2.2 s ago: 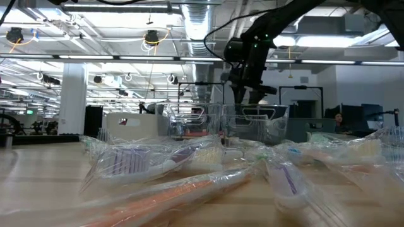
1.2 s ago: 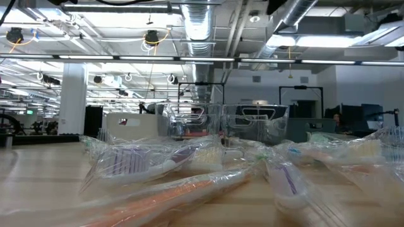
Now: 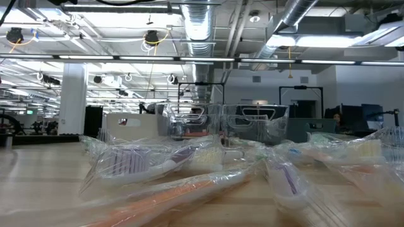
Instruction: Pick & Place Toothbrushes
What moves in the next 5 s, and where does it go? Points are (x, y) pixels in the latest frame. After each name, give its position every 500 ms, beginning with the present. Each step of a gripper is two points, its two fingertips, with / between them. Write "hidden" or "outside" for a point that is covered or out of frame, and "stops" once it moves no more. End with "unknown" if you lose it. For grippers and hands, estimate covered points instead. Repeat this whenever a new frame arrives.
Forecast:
robot's right gripper: outside (354, 0)/(350, 19) (339, 63)/(354, 80) (345, 70)/(360, 88) (401, 118)/outside outside (395, 129)/(395, 129) (354, 126)/(354, 126) (345, 126)/(345, 126) (371, 127)/(372, 127) (375, 136)/(376, 136)

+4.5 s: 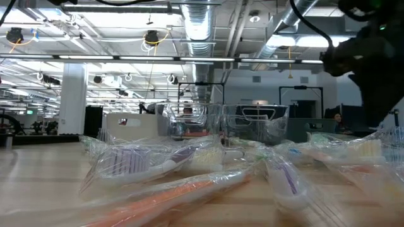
robot's right gripper: (371, 127)/(372, 127) (375, 136)/(376, 136) (373, 154)/(373, 153) outside (370, 157)/(370, 157) (381, 153)/(381, 153) outside outside outside (376, 153)/(376, 153) (326, 146)/(326, 146)

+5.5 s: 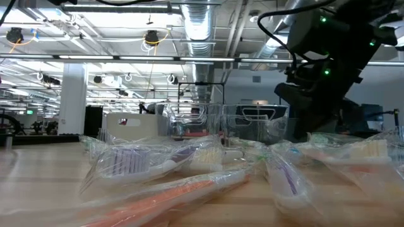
green toothbrush in clear wrapper: (341, 141) (341, 141) (342, 141) (362, 141) stops
robot's right gripper: (294, 137)/(294, 137) (289, 154)/(289, 154) (309, 153)/(309, 153) (357, 149)/(357, 149) (392, 115)/(392, 115) outside outside outside (396, 157)/(396, 157) (365, 155)/(365, 155) (331, 152)/(331, 152)

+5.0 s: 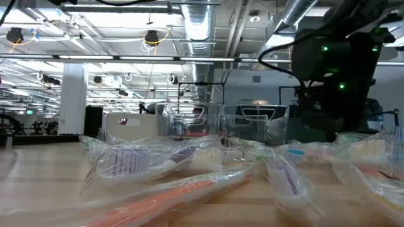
green toothbrush in clear wrapper: (362, 141) (362, 141) (362, 141) (360, 141) (357, 141) (353, 142) (307, 136) (272, 79) (256, 84) (255, 109) (257, 120)
robot's right gripper: (331, 152)/(331, 152) (326, 126)/(326, 126) (339, 128)/(349, 129) (327, 143)/(346, 142) (326, 164)/(342, 161) (330, 163)/(331, 162) (313, 140)/(314, 140) (260, 77)/(261, 77) (254, 87)/(255, 87) (255, 111)/(256, 111) (254, 112)/(258, 113)

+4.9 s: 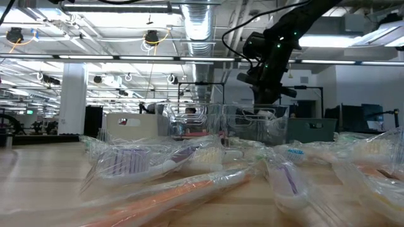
green toothbrush in clear wrapper: (258, 114) (254, 141) stops
robot's right gripper: (255, 113)/(257, 114) (249, 110)/(257, 113) (234, 74)/(240, 79) (240, 2)/(244, 11) (260, 1)/(263, 11) outside outside outside outside (328, 2)/(337, 22) outside

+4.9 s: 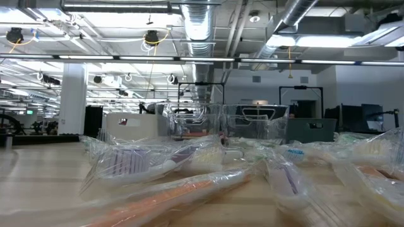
white toothbrush in clear wrapper: hidden hidden hidden hidden hidden hidden hidden (317, 86) (307, 93) (296, 100) (297, 109)
robot's right gripper: outside outside outside outside outside outside outside (352, 82)/(352, 82) (305, 98)/(305, 98) (288, 112)/(288, 112) (294, 113)/(294, 113)

